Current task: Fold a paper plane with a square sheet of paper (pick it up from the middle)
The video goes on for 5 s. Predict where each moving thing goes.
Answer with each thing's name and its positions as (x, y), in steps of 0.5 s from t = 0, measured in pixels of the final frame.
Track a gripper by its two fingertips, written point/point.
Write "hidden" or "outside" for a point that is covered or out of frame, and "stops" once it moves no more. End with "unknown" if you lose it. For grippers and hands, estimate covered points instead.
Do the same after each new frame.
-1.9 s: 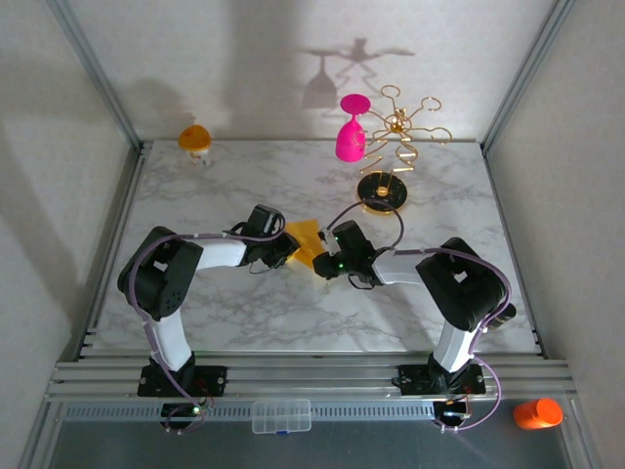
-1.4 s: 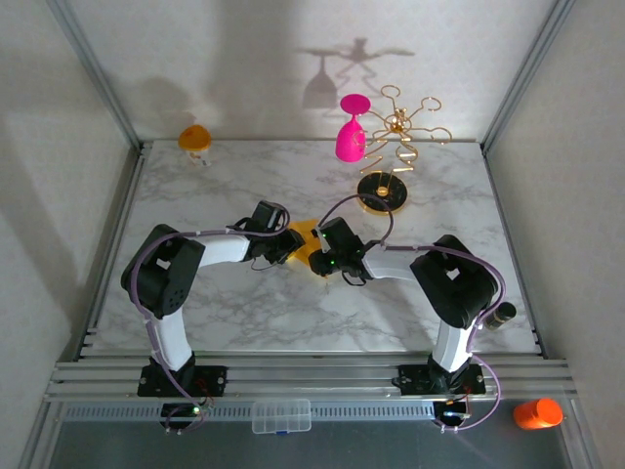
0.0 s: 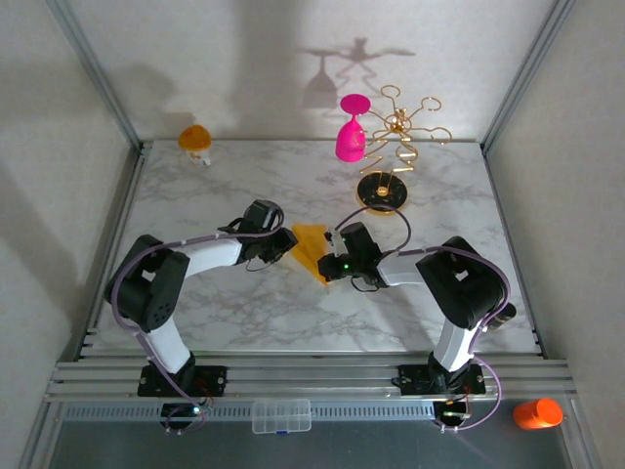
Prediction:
robot's left gripper: (289, 249)/(294, 244) (304, 248)/(306, 246) (314, 250)/(316, 248) (317, 247)/(319, 246) (315, 244)/(318, 242) (305, 252)/(307, 250) (302, 257)/(304, 255) (302, 257)/(305, 255) (303, 257)/(305, 255) (303, 257)/(305, 255) (304, 250)/(307, 248)

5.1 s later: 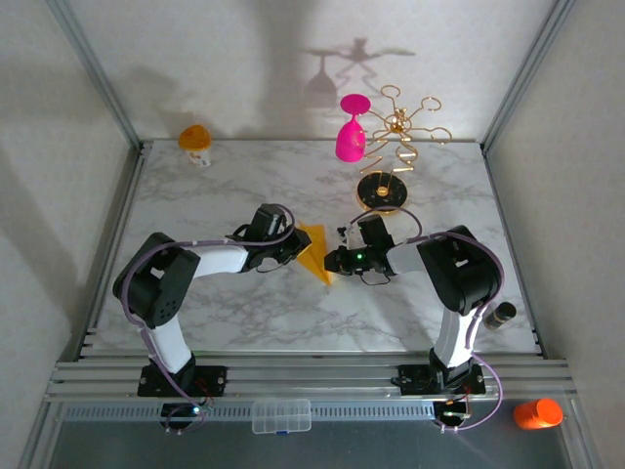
robot's left gripper: (308, 245)/(310, 243) (318, 241)/(320, 239) (319, 244)/(321, 242) (319, 247)/(321, 246) (321, 247)/(323, 245) (318, 243)/(320, 241) (318, 247)/(320, 246) stops

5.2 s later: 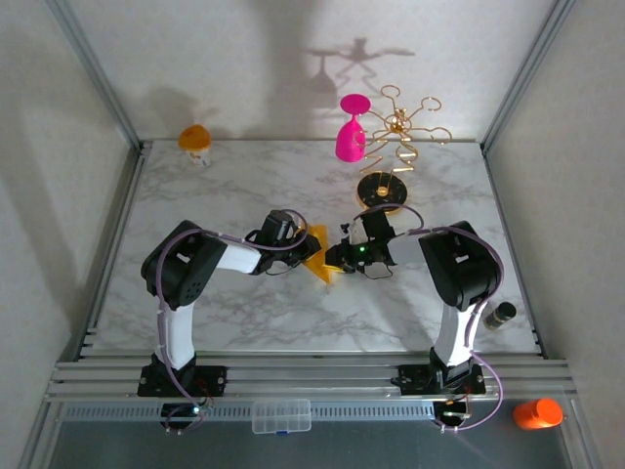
robot's right gripper: (323, 264)/(326, 266) (324, 266)/(328, 269) (324, 268)/(328, 270) (327, 249)/(328, 250) (317, 266)/(317, 266) (318, 267)/(319, 267) (319, 269)/(319, 269) (318, 271)/(318, 271) (317, 275)/(318, 275) (317, 275)/(318, 276) (319, 282)/(320, 282)

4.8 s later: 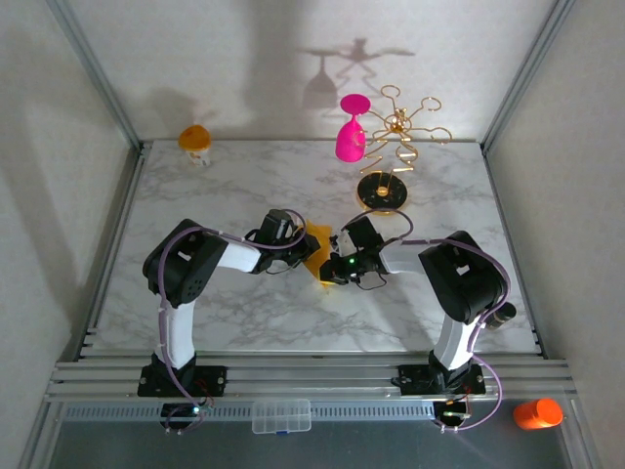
robot's right gripper: (319, 280)/(319, 280) (319, 283)/(320, 283) (316, 264)/(317, 264) (321, 273)/(322, 273) (325, 274)/(325, 274) (327, 276)/(327, 276) (326, 275)/(327, 276) (321, 263)/(321, 263) (324, 273)/(325, 273) (329, 281)/(329, 281) (330, 275)/(330, 275)

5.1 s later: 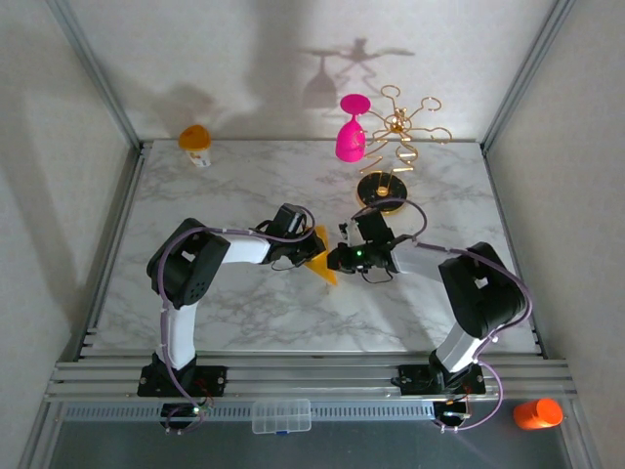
robot's left gripper: (323, 252)/(323, 251) (322, 251)/(325, 249) (318, 248)/(321, 247) (314, 245)/(316, 244) (295, 229)/(297, 228) (280, 217)/(282, 215) (310, 240)/(311, 239) stops
robot's right gripper: (327, 266)/(327, 267) (326, 269)/(326, 269) (327, 270)/(327, 270) (327, 271)/(327, 272) (327, 272)/(327, 272) (326, 270)/(326, 271) (325, 271)/(326, 271) (322, 264)/(322, 264) (315, 255)/(315, 256) (320, 267)/(321, 267) (333, 285)/(333, 285)

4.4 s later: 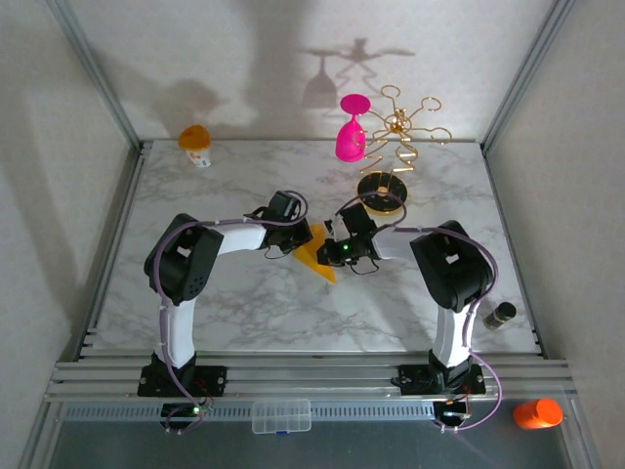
folded orange paper: (312, 249) (312, 249) (312, 248) (312, 248) (310, 251) (309, 254) (307, 256) (307, 255) (307, 227) (306, 222) (305, 222)
robot's left gripper: (308, 239)/(308, 239) (308, 239)/(308, 239) (307, 233)/(314, 229) (270, 238)/(282, 225) (270, 238)/(283, 225) (272, 239)/(284, 225) (291, 251)/(298, 245) (290, 246)/(297, 240) (293, 224)/(302, 213) (303, 219)/(311, 207) (304, 221)/(311, 210)
robot's right gripper: (317, 263)/(318, 263) (331, 283)/(331, 283) (332, 258)/(338, 259) (323, 230)/(330, 231) (320, 238)/(324, 238) (318, 241)/(320, 241) (315, 244)/(317, 245) (315, 246)/(315, 246) (315, 211)/(315, 211) (310, 207)/(311, 207) (311, 207)/(311, 208)

